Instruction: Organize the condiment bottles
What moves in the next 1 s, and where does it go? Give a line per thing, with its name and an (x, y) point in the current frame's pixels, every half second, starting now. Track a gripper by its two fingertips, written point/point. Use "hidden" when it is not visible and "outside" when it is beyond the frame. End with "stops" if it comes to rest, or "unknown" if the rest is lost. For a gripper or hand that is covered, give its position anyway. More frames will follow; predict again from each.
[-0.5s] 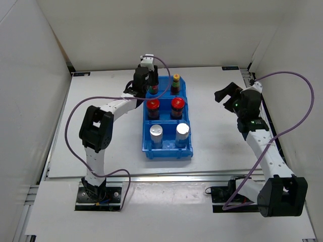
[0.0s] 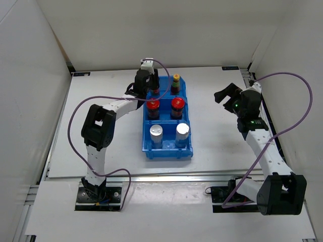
robot's left gripper: (151, 78)/(158, 78) (151, 81)/(161, 82) (145, 70)/(161, 72)

